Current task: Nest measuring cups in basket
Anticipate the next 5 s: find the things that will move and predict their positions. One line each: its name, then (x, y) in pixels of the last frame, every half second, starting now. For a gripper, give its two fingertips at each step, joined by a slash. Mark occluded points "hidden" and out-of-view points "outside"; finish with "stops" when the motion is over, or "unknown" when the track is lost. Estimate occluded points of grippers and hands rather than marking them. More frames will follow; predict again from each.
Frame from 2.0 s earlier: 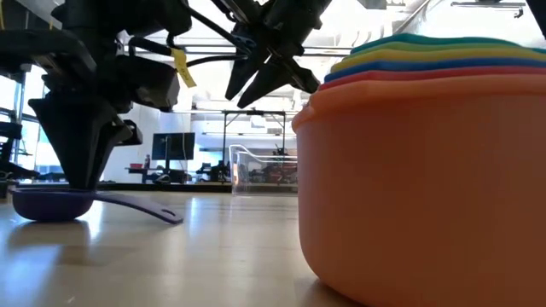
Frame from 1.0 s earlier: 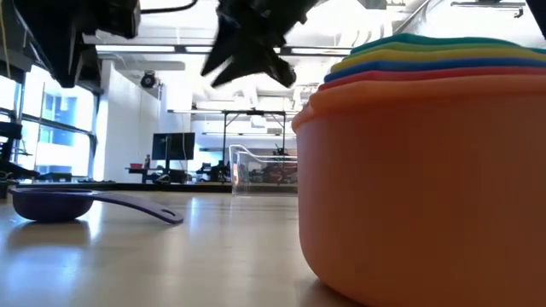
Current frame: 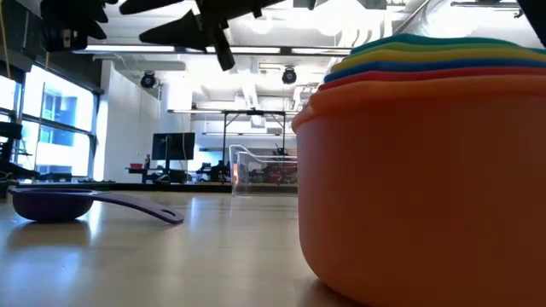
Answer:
purple measuring cup: (77, 205) (77, 205) (77, 205) (77, 205) (77, 205) (77, 205) (88, 198) (110, 195) (138, 195) (148, 197) (146, 202)
robot's right gripper: (126, 28)/(143, 51) (113, 4)/(130, 28) (73, 93)/(96, 112) (78, 144)/(102, 158) (72, 187)/(98, 194) (73, 209)/(100, 212) (95, 216)/(97, 216) (104, 202)/(105, 202) (149, 209)/(149, 209) (145, 212)/(145, 212) (140, 213)/(150, 211)

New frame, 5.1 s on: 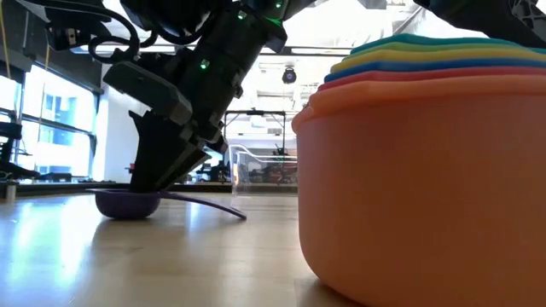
purple measuring cup: (145, 203) (143, 190) (172, 109) (281, 49) (358, 15) (389, 20) (420, 24) (428, 30) stops
robot's left gripper: (110, 35)/(110, 23) (110, 35)/(110, 23) (109, 34)/(109, 22) (107, 32)/(109, 19) (110, 38)/(114, 25) (111, 39)/(115, 26) (111, 39)/(115, 26) (111, 39)/(114, 26) (131, 13)/outside (123, 17)/(117, 5) (109, 33)/(102, 22)
robot's right gripper: (139, 213)/(148, 212) (139, 200)/(140, 200) (172, 128)/(172, 128) (243, 27)/(243, 27) (329, 22)/(329, 22) (387, 83)/(387, 83) (351, 90)/(345, 93) (349, 89)/(327, 99) (306, 98)/(296, 108) (260, 106)/(260, 115) (237, 107)/(242, 117)

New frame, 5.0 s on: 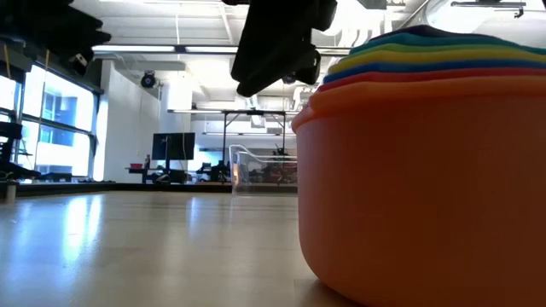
robot's left gripper: (109, 33)/(102, 22) (120, 67)/(113, 59) (120, 51)/(111, 41) stops
robot's right gripper: (237, 107)/(242, 117) (223, 103)/(228, 113) (222, 101)/(228, 111) (223, 99)/(228, 110) (234, 83)/(234, 112) (389, 63)/(322, 104) (479, 104)/(378, 125) (486, 117)/(381, 135) (494, 156)/(385, 166) (516, 184)/(396, 189) (501, 215)/(394, 205)

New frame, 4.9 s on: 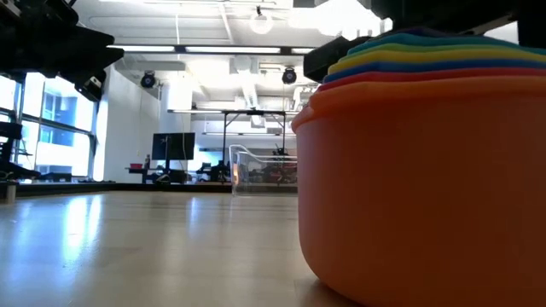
purple measuring cup: (431, 32) (445, 29) (375, 64) (304, 100) (247, 130) (243, 137) (245, 136) (246, 111) (257, 91) (272, 118) (283, 143)
stack of colourful measuring cups: (431, 169) (436, 168) (369, 169) (301, 170) (247, 171) (246, 171) (248, 164) (246, 135) (258, 110) (274, 134) (285, 159)
robot's right gripper: (509, 214)/(399, 206) (488, 213)/(405, 206) (459, 211)/(406, 207) (366, 202)/(345, 198) (310, 193)/(308, 192) (294, 189)/(298, 186) (285, 186)/(294, 184) (278, 157)/(287, 157) (273, 114)/(281, 115) (294, 140)/(300, 139) (312, 173)/(316, 172)

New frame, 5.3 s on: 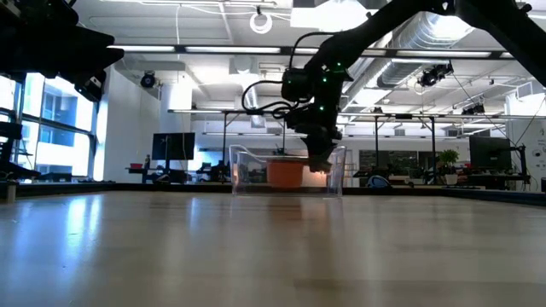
robot's right gripper: (313, 176)/(317, 175) (311, 175)/(316, 174) (293, 129)/(301, 133) (285, 74)/(290, 81) (342, 51)/(343, 63) (410, 64)/(404, 80) (437, 50)/(425, 67) (423, 84)/(416, 98) (419, 89)/(414, 101) stops

